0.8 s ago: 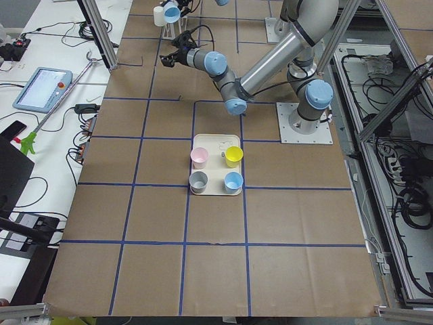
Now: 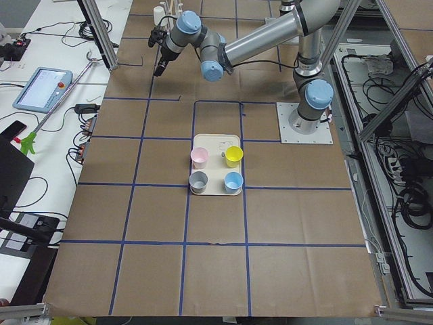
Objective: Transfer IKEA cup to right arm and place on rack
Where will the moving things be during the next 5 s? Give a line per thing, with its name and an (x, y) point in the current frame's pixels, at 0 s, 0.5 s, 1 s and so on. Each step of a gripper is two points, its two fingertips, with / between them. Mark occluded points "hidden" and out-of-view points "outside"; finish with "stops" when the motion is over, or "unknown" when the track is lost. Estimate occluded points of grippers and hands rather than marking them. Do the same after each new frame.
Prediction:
robot's left gripper: (156, 76)/(162, 62) (176, 71)/(180, 58) (195, 61)/(198, 48) (199, 60)/(202, 47) stops

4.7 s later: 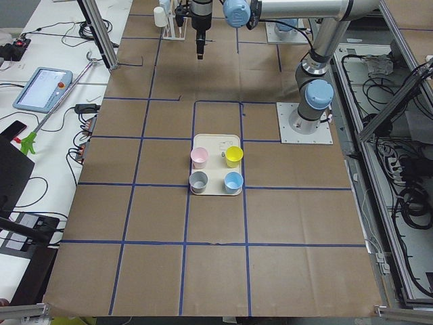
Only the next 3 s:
robot's right gripper: outside outside (213, 1)/outside stops

